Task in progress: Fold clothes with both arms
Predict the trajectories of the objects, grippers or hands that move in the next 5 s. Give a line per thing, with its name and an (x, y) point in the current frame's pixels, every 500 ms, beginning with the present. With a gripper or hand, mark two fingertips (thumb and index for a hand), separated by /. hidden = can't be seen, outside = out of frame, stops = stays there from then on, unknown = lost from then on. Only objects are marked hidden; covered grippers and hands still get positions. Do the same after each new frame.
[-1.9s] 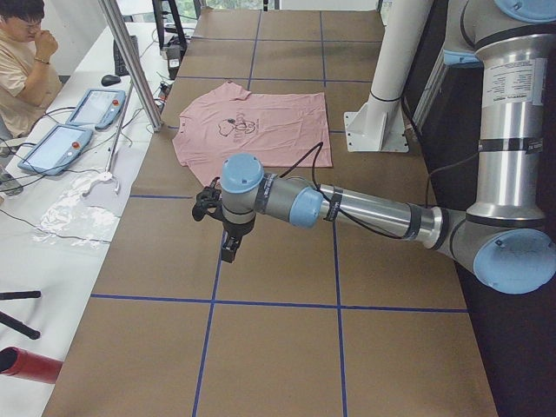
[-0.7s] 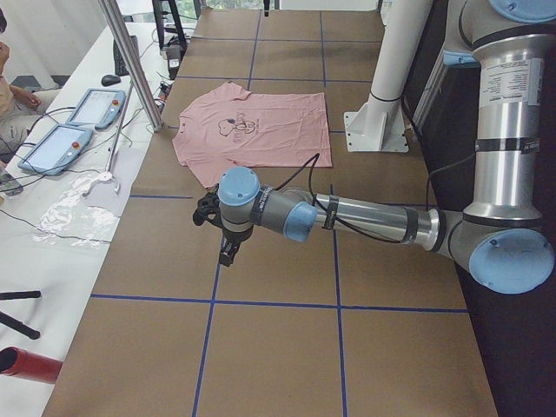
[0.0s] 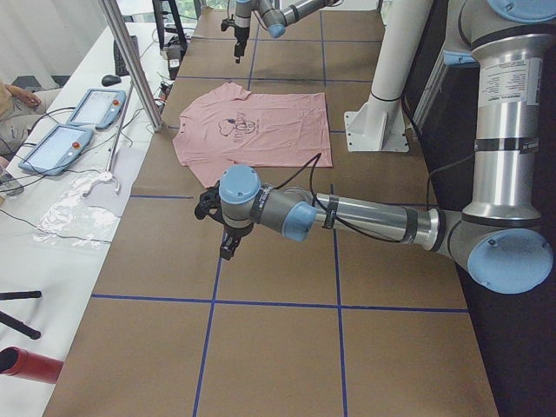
hand on the left: outside outside outside (11, 87)/(15, 91) (13, 104)/(18, 109) (14, 94)/(20, 100) (23, 88)/(29, 94) (33, 82)/(39, 87) (44, 82)/(50, 85) (51, 85)/(58, 87) (52, 88)/(59, 89)
hand on the right: (34, 98)/(39, 105) (30, 99)/(34, 106) (26, 100)/(29, 108) (22, 101)/(24, 109) (18, 100)/(21, 107) (19, 92)/(22, 98) (29, 88)/(33, 94) (39, 83)/(43, 90) (49, 80)/(54, 86) (55, 79)/(60, 85) (57, 80)/(61, 85)
robot's left gripper: (230, 254)/(245, 228) (231, 256)/(246, 230) (229, 253)/(245, 228) (229, 252)/(245, 227) (229, 253)/(245, 228) (229, 253)/(245, 228) (229, 254)/(245, 229) (216, 238)/(229, 214) (203, 199)/(213, 177) (208, 193)/(214, 174) (206, 196)/(211, 182)
robot's right gripper: (238, 64)/(242, 58) (226, 79)/(232, 72) (224, 83)/(230, 76) (227, 86)/(231, 81) (228, 85)/(229, 84) (224, 89)/(225, 89) (223, 102)/(223, 102) (216, 103)/(219, 99) (207, 94)/(216, 86) (216, 88)/(224, 81) (221, 85)/(228, 79)

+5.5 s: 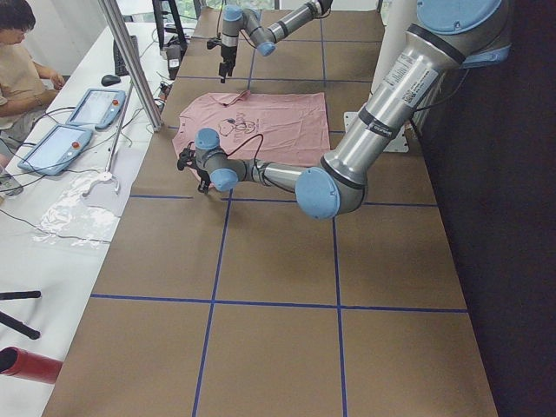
hand on the left: (54, 90)/(60, 91) (55, 88)/(61, 90) (56, 86)/(62, 88) (55, 85)/(61, 87) (54, 83)/(60, 84) (54, 79)/(60, 81) (55, 76)/(61, 78) (58, 74)/(65, 77) (59, 76)/(65, 79) (58, 81)/(65, 83) (57, 86)/(64, 87)
hand on the right: (59, 80)/(63, 86) (61, 77)/(65, 83) (62, 74)/(67, 80) outside outside outside (60, 73)/(66, 77) (61, 72)/(67, 76) (61, 72)/(68, 77) stops
robot's left gripper: (206, 193)/(210, 183) (205, 188)/(207, 183) (205, 163)/(205, 162) (210, 147)/(210, 147) (207, 145)/(208, 142) (225, 144)/(227, 130) (255, 151)/(257, 135) (266, 157)/(268, 140) (268, 157)/(270, 139) stops
robot's right gripper: (223, 85)/(229, 79) (224, 85)/(231, 79) (224, 83)/(230, 77) (226, 80)/(232, 74) (226, 79)/(233, 74) (237, 76)/(244, 72) (271, 91)/(279, 88) (302, 98)/(310, 94) (315, 99)/(323, 94) (320, 98)/(327, 93) (323, 97)/(324, 96)

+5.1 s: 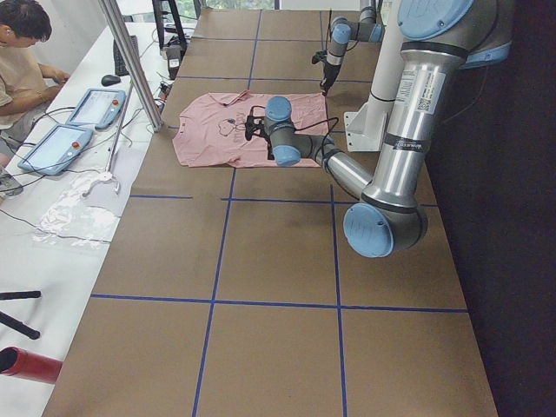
hand on the left: (57, 87)/(63, 88) (57, 87)/(63, 88) (56, 88)/(62, 88) (56, 84)/(62, 86) (56, 78)/(62, 80) (54, 73)/(60, 75) (51, 68)/(58, 69) (50, 67)/(57, 68) (50, 68)/(57, 69) (52, 70)/(59, 71) (54, 72)/(61, 74)
hand on the right: (63, 76)/(68, 81) (61, 76)/(67, 82) (60, 77)/(66, 82) (59, 75)/(64, 80) (58, 72)/(63, 75) (56, 68)/(61, 72) (54, 65)/(60, 68) (53, 64)/(59, 67) (52, 64)/(58, 68) (54, 67)/(60, 70) (56, 69)/(62, 71)
robot's left gripper: (270, 157)/(272, 138) (288, 151)/(287, 134) (321, 162)/(317, 147) (339, 169)/(333, 156) (334, 170)/(329, 157) (333, 170)/(328, 159) (330, 166)/(330, 165) (332, 157)/(332, 157) (339, 150)/(339, 150) (319, 141)/(319, 141) (263, 145)/(263, 145)
robot's right gripper: (323, 97)/(323, 97) (322, 95)/(322, 95) (322, 93)/(322, 93) (321, 93)/(322, 93) (321, 93)/(321, 93) (321, 93)/(321, 93) (321, 93)/(321, 93) (324, 90)/(324, 90) (335, 84)/(335, 83) (315, 76)/(315, 76) (268, 83)/(268, 83)

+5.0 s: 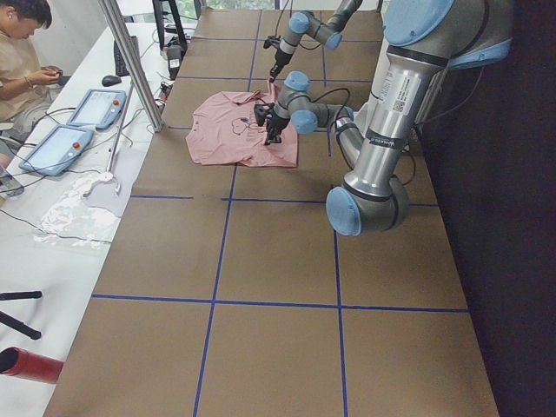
pink T-shirt: (242, 129) (238, 128) (233, 128) stops
robot's left gripper: (268, 144)/(268, 144) (228, 147)/(228, 147) (210, 149)/(210, 148) (206, 155)/(206, 155) (205, 158)/(205, 158) (201, 156)/(201, 152) (210, 152)/(209, 134) (214, 149)/(214, 128) stops
robot's right gripper: (272, 83)/(272, 83) (239, 80)/(240, 80) (227, 85)/(227, 85) (223, 88)/(223, 88) (220, 89)/(220, 89) (215, 90)/(219, 86) (232, 79)/(241, 73) (259, 87)/(269, 82) (264, 94)/(273, 90) (266, 95)/(271, 92) (270, 94)/(270, 94)

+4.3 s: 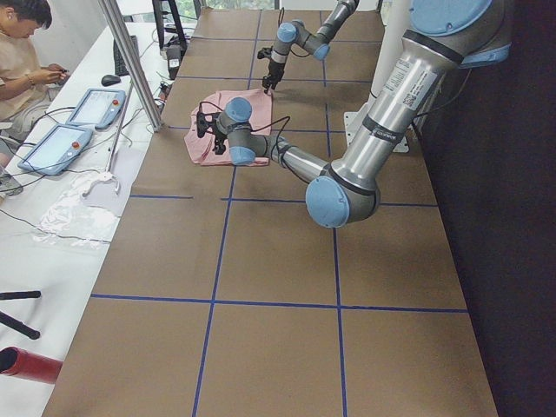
pink T-shirt: (229, 127) (229, 127) (238, 124) (250, 121) (266, 119) (283, 117) (295, 116) stops
robot's left gripper: (215, 150)/(214, 129) (215, 150)/(214, 129) (215, 148)/(213, 127) (217, 141)/(215, 120) (232, 133)/(230, 111) (260, 137)/(257, 116) (286, 141)/(280, 122) (295, 149)/(288, 134) (296, 154)/(290, 142) (292, 157)/(288, 147) (290, 158)/(287, 152)
robot's right gripper: (265, 95)/(272, 91) (267, 95)/(271, 93) (277, 91)/(277, 91) (303, 88)/(303, 88) (341, 88)/(341, 88) (347, 87)/(350, 84) (298, 65)/(310, 62) (276, 56)/(288, 53) stops

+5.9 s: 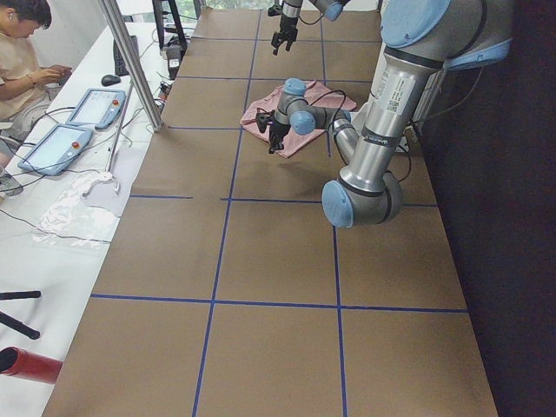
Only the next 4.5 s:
pink T-shirt: (295, 116) (295, 116) (295, 116) (295, 116) (295, 116) (286, 122) (275, 130) (265, 135) (257, 139) (252, 142)
robot's left gripper: (271, 154)/(271, 154) (280, 156)/(278, 151) (286, 158)/(283, 151) (288, 159)/(286, 153) (287, 155)/(287, 155) (275, 157)/(275, 157) (228, 150)/(228, 150) (196, 156)/(196, 155) (218, 155)/(218, 144) (224, 153)/(224, 142)
robot's right gripper: (275, 57)/(286, 53) (275, 57)/(286, 53) (274, 57)/(286, 53) (275, 57)/(286, 54) (275, 58)/(286, 54) (275, 58)/(287, 54) (275, 57)/(286, 54) (271, 60)/(282, 58) (273, 85)/(283, 81) (289, 110)/(296, 103)

